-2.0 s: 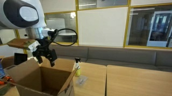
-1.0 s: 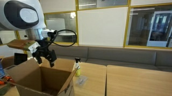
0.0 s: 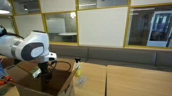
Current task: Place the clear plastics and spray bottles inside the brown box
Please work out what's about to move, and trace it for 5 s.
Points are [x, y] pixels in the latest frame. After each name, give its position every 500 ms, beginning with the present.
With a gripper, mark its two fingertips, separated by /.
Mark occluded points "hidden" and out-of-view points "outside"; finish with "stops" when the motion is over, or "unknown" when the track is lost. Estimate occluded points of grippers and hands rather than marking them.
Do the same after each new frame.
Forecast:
brown cardboard box: [44, 83] [44, 83] [44, 83] [47, 84] [56, 85] [68, 86] [79, 87] [86, 87] [88, 86] stops
gripper: [47, 82]/[39, 77] [49, 93]/[40, 90] outside outside outside outside outside outside outside/[109, 94] [106, 72]/[99, 71] [91, 57]/[86, 57]

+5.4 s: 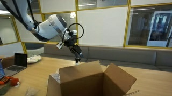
brown cardboard box: [88, 86] [88, 86] [89, 86] [92, 87] [95, 88] [98, 89] [102, 89] stops
gripper: [83, 57]/[78, 57] [75, 60]/[70, 59] [71, 66]/[65, 65] [74, 78]/[67, 77] [76, 79]/[69, 79] [81, 81]/[73, 81] [83, 75]/[76, 75] [84, 78]/[77, 78] [83, 82]/[76, 81] [82, 84]/[76, 82] [80, 84]/[78, 84]

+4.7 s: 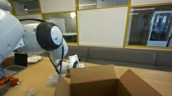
small clear plastic air pillow: hidden hidden [85, 70] [89, 62] [95, 52] [95, 55] [96, 68] [100, 88] [104, 95] hidden hidden
gripper: [81, 84]/[77, 83] [80, 83]/[79, 83] [82, 75]/[81, 75] [84, 62]/[83, 62] [94, 56]/[93, 56] [96, 56]/[95, 56] [94, 76]/[93, 76] outside/[93, 95] outside outside outside

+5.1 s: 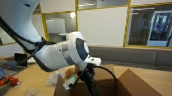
gripper: outside/[92, 93] [92, 77]/[87, 73] [86, 62]/[81, 60] [78, 61]/[74, 58] [64, 63]/[60, 60] [55, 69]/[52, 65] [49, 76]/[48, 71] [52, 77]/[52, 73] [57, 79]/[58, 74] [57, 81]/[58, 76] [56, 82]/[56, 79]

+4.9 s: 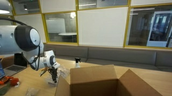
large clear plastic air pillow: [57, 77] [56, 79] [60, 77] [65, 71] [70, 61] [83, 55] [94, 55] [96, 66] [95, 88] [93, 94] [91, 95]
gripper: [56, 82]/[57, 78] [56, 82]/[56, 80] [61, 78]/[61, 77] [68, 70]/[68, 69] [72, 59]/[72, 58] [85, 50]/[84, 50] [95, 47]/[95, 46] [97, 58]/[98, 57] [99, 86]/[100, 84] outside/[101, 95] outside/[101, 93]

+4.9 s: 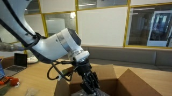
gripper: outside/[101, 94] outside/[100, 88] [89, 80]/[92, 73] [78, 60]/[80, 56] [68, 55]/[67, 51] [53, 60]/[50, 54] [32, 67]/[27, 61] [11, 79]/[3, 73] [7, 86]/outside [21, 89]/[10, 87] [26, 89]/[16, 88]

